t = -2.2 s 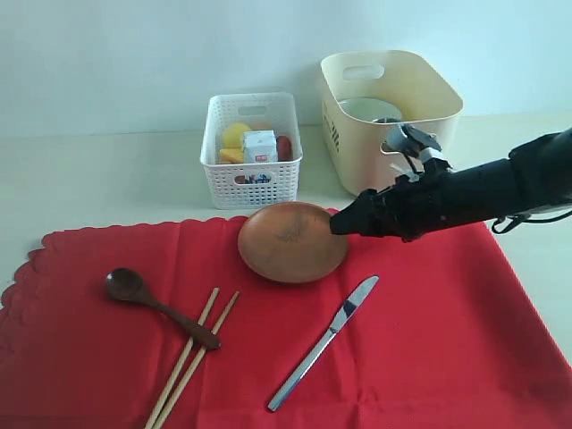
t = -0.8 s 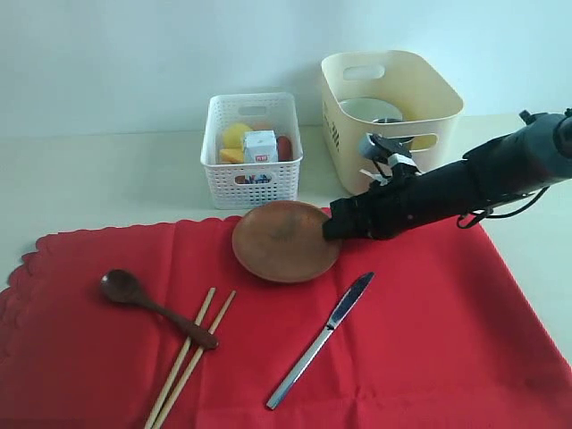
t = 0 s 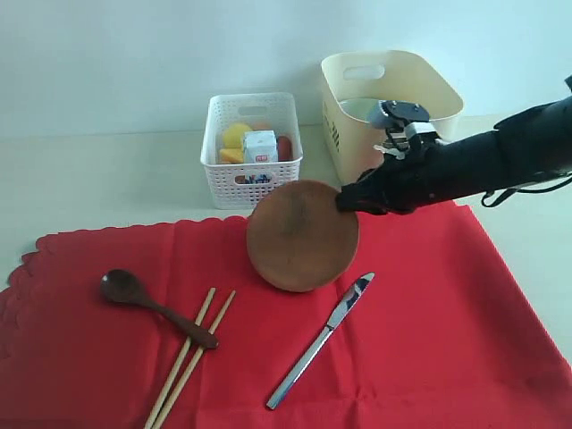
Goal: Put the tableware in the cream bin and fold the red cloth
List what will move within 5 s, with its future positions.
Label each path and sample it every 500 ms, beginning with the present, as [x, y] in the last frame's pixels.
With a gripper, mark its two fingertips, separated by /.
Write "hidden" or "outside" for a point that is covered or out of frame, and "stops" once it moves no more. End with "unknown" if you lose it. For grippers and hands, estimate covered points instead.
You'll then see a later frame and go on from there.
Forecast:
brown wooden plate: [302, 236] [288, 174] [346, 71] [407, 20] [433, 51] [431, 71] [423, 94] [424, 106] [424, 106] [424, 106] hidden
robot's right gripper: [337, 204]/[342, 203] [328, 146]/[333, 145] [385, 15]/[392, 14] outside [459, 15]/[466, 11] [449, 28]/[456, 24] [440, 65]/[447, 61] [427, 87]/[439, 80] [469, 40]/[528, 12] [425, 77]/[477, 61] [312, 147]/[345, 146]

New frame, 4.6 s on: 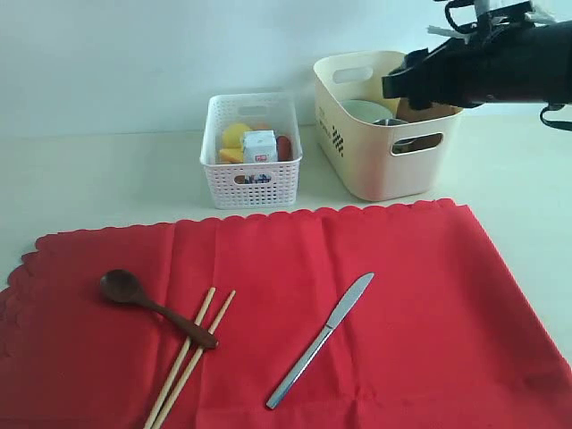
dark wooden spoon: [155, 307] [155, 307] [155, 307] [155, 307] [140, 293] [210, 96] [335, 55] [381, 60] hidden hidden hidden
robot's right gripper: [394, 83]/[441, 72] [318, 169]/[351, 167] [225, 279]/[258, 250] [159, 333]/[187, 292] [161, 321]/[169, 310] [234, 125]/[244, 118] [365, 47]/[375, 46] [380, 95]/[389, 93] [359, 114]/[367, 112] [342, 102]/[381, 98] [356, 69]/[395, 68]

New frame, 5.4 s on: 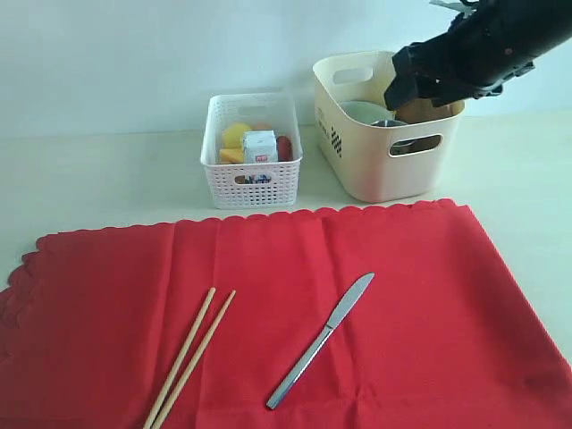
wooden chopstick: [181, 358] [181, 358] [181, 358] [181, 358] [181, 358] [181, 358] [184, 368] [197, 288] [366, 103] [399, 38] [381, 60]
wooden chopstick: [195, 360] [195, 360] [195, 360] [195, 360] [195, 360] [195, 360] [185, 371] [199, 294] [370, 115] [405, 240] [408, 282]
robot's right gripper: [386, 103]/[430, 102] [315, 147]/[360, 131] [230, 242]/[274, 209] [185, 379]/[229, 332] [164, 363]/[221, 332] [163, 366]/[223, 354] [176, 361]/[185, 360] [171, 280]/[178, 278] [354, 30]/[361, 29] outside [370, 31]/[374, 30]

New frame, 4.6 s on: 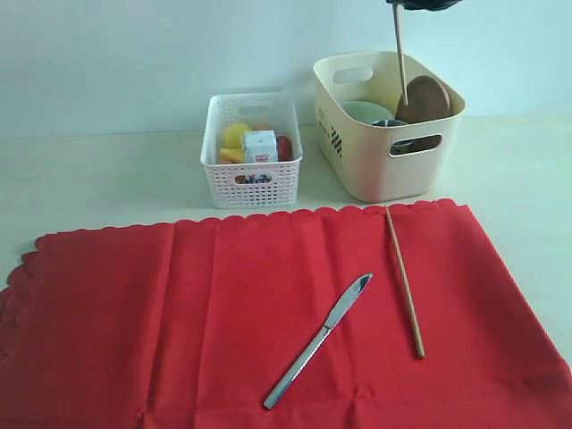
wooden chopstick: [398, 31] [376, 67] [366, 85] stops
wooden chopstick: [404, 282] [409, 282] [409, 282] [409, 282] [409, 282] [406, 241] [398, 140] [393, 88] [390, 68] [383, 67] [374, 84]
robot's right gripper: outside [367, 40]/[372, 39] [348, 71]/[388, 60] [389, 98]/[435, 93] [369, 258]/[413, 246] [394, 285]/[401, 283] [392, 191]/[398, 189] [382, 16]/[388, 15] [381, 19]/[386, 18] [377, 69]/[383, 68] [366, 77]/[399, 70]

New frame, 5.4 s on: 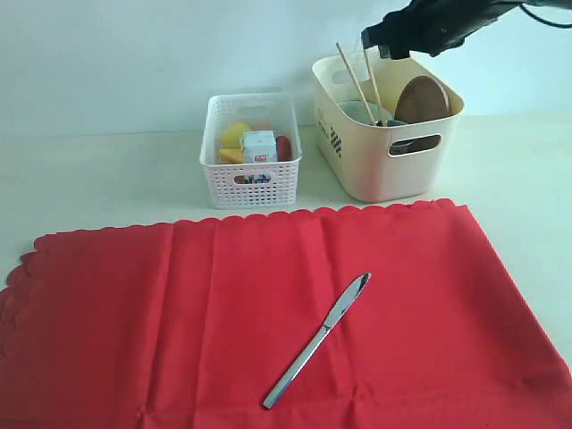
robot's right gripper: [380, 51]/[416, 44] [329, 127]/[329, 127] [320, 193]/[320, 193] [322, 234]/[322, 233] [323, 238]/[323, 237] [323, 239]/[323, 238] [323, 241]/[324, 241] [324, 245]/[324, 244] [336, 277]/[340, 274] [299, 328]/[336, 314] [297, 336]/[338, 332]

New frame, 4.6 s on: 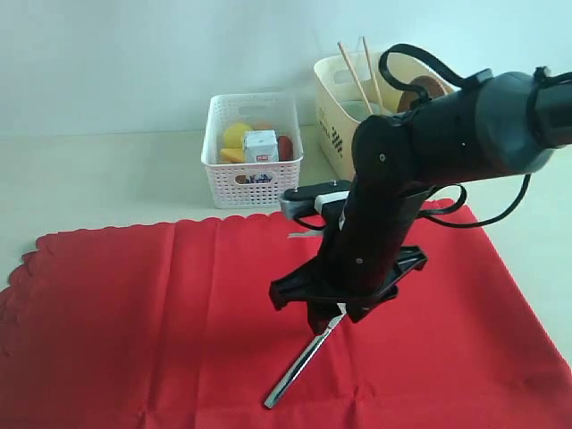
silver table knife: [318, 340] [311, 339] [310, 336] [314, 332] [323, 327] [337, 296] [376, 165] [409, 58] [396, 58] [386, 84] hidden
robot's right gripper: [308, 327]/[346, 315] [294, 336]/[336, 335] [310, 310]/[311, 310] [297, 290]/[332, 286] [308, 333]/[331, 327] [320, 306]/[329, 303] [365, 175]/[375, 173] [408, 38]/[417, 38] [386, 67]/[393, 65] [389, 90]/[415, 83] [451, 49]/[466, 45]

